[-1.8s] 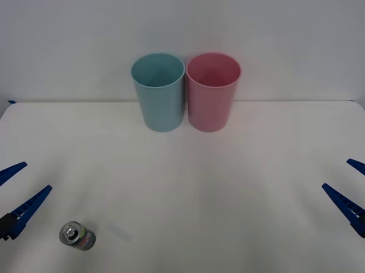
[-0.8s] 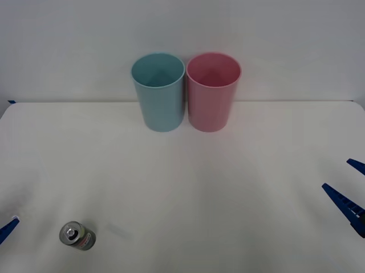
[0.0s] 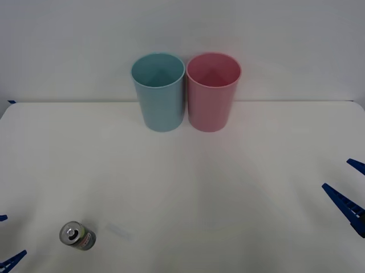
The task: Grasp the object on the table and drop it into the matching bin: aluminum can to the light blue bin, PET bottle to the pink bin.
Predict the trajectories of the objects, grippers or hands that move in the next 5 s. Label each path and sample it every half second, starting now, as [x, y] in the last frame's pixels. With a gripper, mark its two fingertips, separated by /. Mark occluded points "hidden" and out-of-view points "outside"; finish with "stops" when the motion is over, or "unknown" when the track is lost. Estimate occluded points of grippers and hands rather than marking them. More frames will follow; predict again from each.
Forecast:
black Pepsi can: [78, 236] [78, 236] [78, 236] [78, 236] [78, 236] [78, 236] [76, 235] [70, 230] [54, 211] [37, 191] [25, 166]
robot's left gripper: [23, 251]/[5, 219] [35, 265]/[19, 230] [51, 268]/[35, 232] [70, 261]/[52, 229] [85, 251]/[66, 222] [94, 245]/[75, 216] [92, 240]/[79, 220] [84, 230]/[83, 228] [76, 224]/[74, 222] [55, 197]/[54, 195] [32, 162]/[31, 160]

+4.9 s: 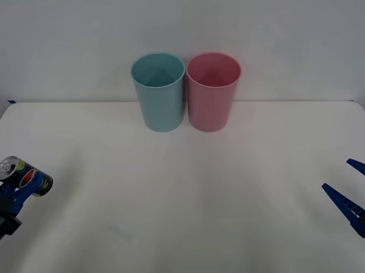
black Pepsi can: [25, 176] [29, 136] [51, 89] [86, 54] [113, 32] [129, 19] [139, 19] [146, 25] hidden hidden hidden
robot's left gripper: [37, 170]/[35, 169] [38, 129]/[37, 128] [62, 83]/[60, 82] [97, 48]/[96, 47] [124, 26]/[122, 25] [139, 14]/[137, 14] [147, 14]/[145, 13] [156, 16]/[149, 14] [168, 17]/[138, 10] [146, 22]/[119, 15] [98, 50]/[73, 38]

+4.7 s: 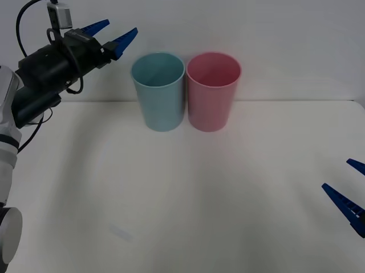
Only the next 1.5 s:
robot's left gripper: [133, 30]/[107, 21] [80, 63]/[55, 50] [33, 106]/[4, 89] outside

